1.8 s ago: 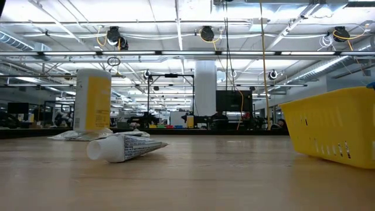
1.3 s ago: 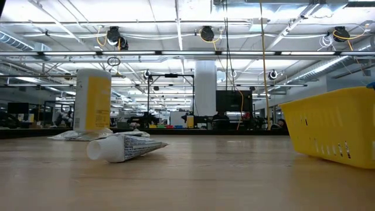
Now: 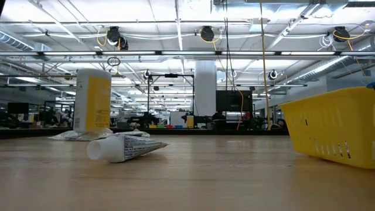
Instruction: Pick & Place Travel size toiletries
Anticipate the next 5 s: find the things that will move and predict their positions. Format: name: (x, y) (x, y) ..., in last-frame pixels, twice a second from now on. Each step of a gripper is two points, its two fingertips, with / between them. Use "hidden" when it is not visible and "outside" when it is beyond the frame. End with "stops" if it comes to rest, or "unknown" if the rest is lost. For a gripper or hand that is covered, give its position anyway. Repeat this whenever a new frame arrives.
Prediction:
robot's left gripper: outside outside outside outside outside outside outside outside outside (172, 26)/(181, 23) (109, 51)/(120, 56)
robot's right gripper: outside outside outside outside outside outside outside outside outside outside (351, 22)/(324, 55)

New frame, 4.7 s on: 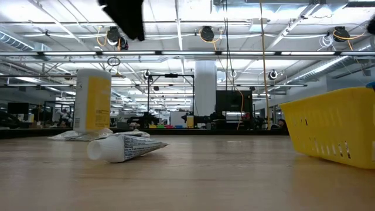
plastic-wrapped black oval pad: (88, 135) (88, 135) (88, 135) (88, 135) (88, 135) (90, 135) (100, 121) (105, 115) (125, 99) (161, 71) (176, 56)
flat clear plastic packet: (75, 136) (75, 136) (75, 136) (75, 136) (73, 137) (73, 137) (66, 138) stops
robot's left gripper: (136, 42)/(144, 43) (103, 69)/(115, 72) (99, 105)/(113, 110) (98, 124)/(111, 132) (102, 128)/(107, 131) (109, 130)/(109, 130) (115, 101)/(115, 101) (113, 90)/(113, 90) (129, 68)/(129, 68) (161, 40)/(161, 40) (173, 21)/(173, 21)
robot's right gripper: outside (332, 24)/(309, 54) (317, 9)/(294, 42) (312, 13)/(289, 43) (312, 13)/(289, 43) (313, 13)/(289, 42) (313, 14)/(289, 43) (313, 15)/(289, 44) (312, 17)/(287, 44) (259, 46)/(250, 56) (236, 54)/(233, 61)

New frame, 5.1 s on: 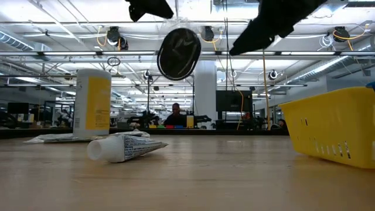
plastic-wrapped black oval pad: (179, 53) (193, 24) (203, 21) (213, 19) (223, 16) (271, 11) (319, 6) hidden hidden hidden hidden
robot's left gripper: (174, 17)/(174, 17) outside outside outside outside outside outside outside (182, 8)/outside stops
robot's right gripper: (231, 50)/(229, 57) (219, 14)/(216, 29) (224, 5)/(219, 23) (209, 6)/(208, 23) (211, 18)/(211, 19) (220, 22)/(220, 23) outside outside outside outside outside

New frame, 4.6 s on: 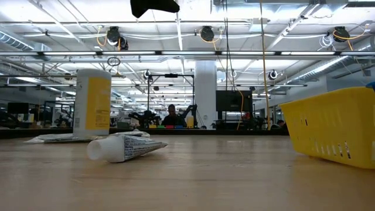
plastic-wrapped round brush: (131, 135) (131, 135) (131, 135) (131, 135) (131, 135) (131, 135) (131, 135) (131, 135) (133, 134) (138, 120) (149, 91)
robot's left gripper: (181, 9)/outside (181, 9)/outside (181, 9)/outside (181, 10)/outside (133, 55)/(141, 52) (128, 86)/(136, 88) (136, 112)/(146, 111) (132, 137)/(141, 139) (138, 136)/(138, 136) (150, 119)/(150, 119) (156, 83)/(156, 83)
robot's right gripper: outside outside outside outside outside/(309, 21) (289, 8)/(262, 41) (289, 6)/(260, 38) (287, 4)/(259, 36) (287, 4)/(258, 36) (287, 5)/(258, 36) (249, 31)/(233, 48)

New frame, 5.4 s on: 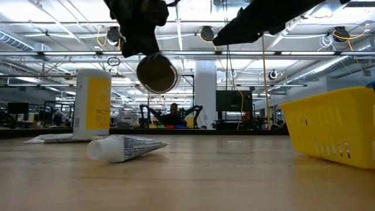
plastic-wrapped round brush: (158, 73) (166, 51) (177, 35) (229, 101) (259, 149) (260, 152) (260, 154) (261, 154) (246, 139) (220, 115) (197, 87)
robot's left gripper: (161, 61)/(161, 61) (168, 35)/(168, 35) (177, 15)/(177, 15) (195, 4)/(195, 4) (177, 27)/(177, 26) (190, 83)/(187, 67) (209, 128)/(212, 121) (217, 135)/(223, 129) (214, 170)/(219, 171) (207, 154)/(207, 154) (193, 77)/(193, 77)
robot's right gripper: (216, 40)/(213, 47) (203, 23)/(201, 28) (200, 15)/(198, 20) (199, 19)/(196, 24) (220, 53)/(214, 59) (230, 49)/(221, 57) (232, 48)/(222, 56) (233, 51)/(223, 58) (234, 53)/(225, 60) (234, 53)/(225, 60) (232, 50)/(224, 59)

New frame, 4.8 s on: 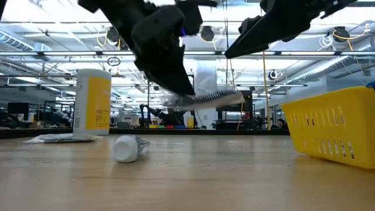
plastic-wrapped round brush: (204, 100) (187, 69) (180, 62) (184, 57) (187, 53) (192, 45) (202, 35) (203, 36) (205, 37) (233, 22) (271, 2)
robot's left gripper: (195, 102)/(195, 102) (185, 64)/(185, 64) (176, 54)/(176, 54) (179, 46)/(179, 46) (178, 41)/(178, 41) (181, 36)/(181, 36) (190, 28)/(190, 28) (192, 28)/(192, 28) (195, 29)/(196, 29) outside outside
robot's right gripper: (234, 52)/(224, 59) (224, 51)/(220, 62) (210, 45)/(211, 59) (200, 38)/(204, 54) (204, 31)/(207, 48) (217, 38)/(219, 56) (212, 28)/(213, 48) (207, 30)/(206, 36) (208, 34)/(208, 36) (215, 16)/(215, 18) outside

